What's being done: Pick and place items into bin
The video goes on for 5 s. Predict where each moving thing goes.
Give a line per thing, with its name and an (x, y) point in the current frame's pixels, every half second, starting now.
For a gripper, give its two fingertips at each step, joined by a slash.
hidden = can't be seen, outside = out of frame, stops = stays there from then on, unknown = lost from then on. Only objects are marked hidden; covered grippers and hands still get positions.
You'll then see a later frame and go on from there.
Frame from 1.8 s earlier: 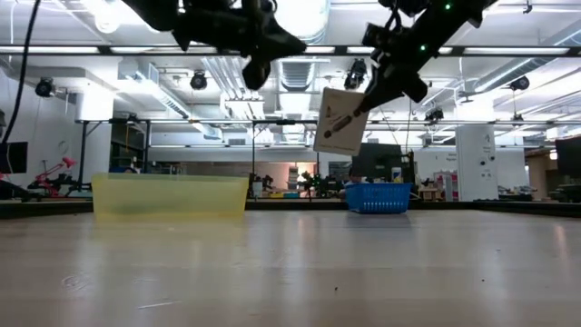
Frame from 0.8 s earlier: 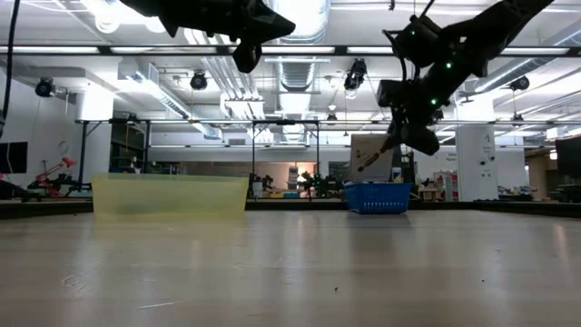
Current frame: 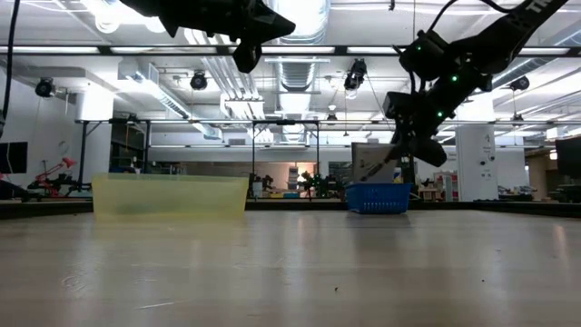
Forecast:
flat white printed box: (374, 166) (378, 183) (379, 192) stops
robot's left gripper: (293, 27)/(293, 27) (293, 27)/(293, 27) (293, 28)/(293, 28) (292, 29)/(292, 29) (291, 33)/(291, 33) (263, 12)/(263, 12) (230, 3)/(230, 3) (228, 6)/(228, 6) (233, 23)/(233, 23) (197, 53)/(197, 53) (165, 62)/(165, 62)
robot's right gripper: (387, 158)/(386, 155) (391, 180)/(389, 175) (397, 179)/(393, 170) (366, 136)/(366, 137) (348, 59)/(348, 66) (375, 15)/(374, 16) (413, 19)/(413, 19) (453, 43)/(453, 43) (461, 72)/(461, 72) stops

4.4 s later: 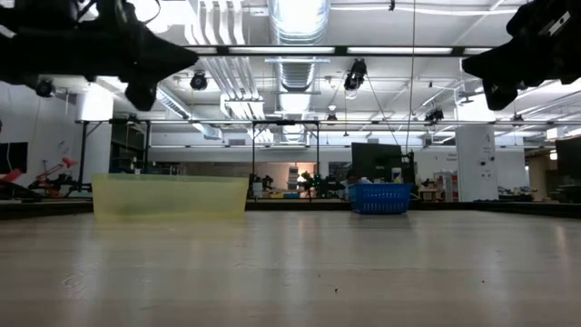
robot's left gripper: (206, 50)/(206, 50) (170, 65)/(170, 65) (151, 71)/(151, 71) (148, 65)/(148, 65) (147, 73)/(147, 73) (147, 87)/(147, 87) (148, 92)/(148, 92) (148, 100)/(148, 100) (148, 106)/(148, 106) stops
robot's right gripper: (462, 66)/(462, 66) (462, 68)/(462, 68) (462, 77)/(462, 77) (459, 79)/(459, 79) (455, 85)/(455, 85) stops

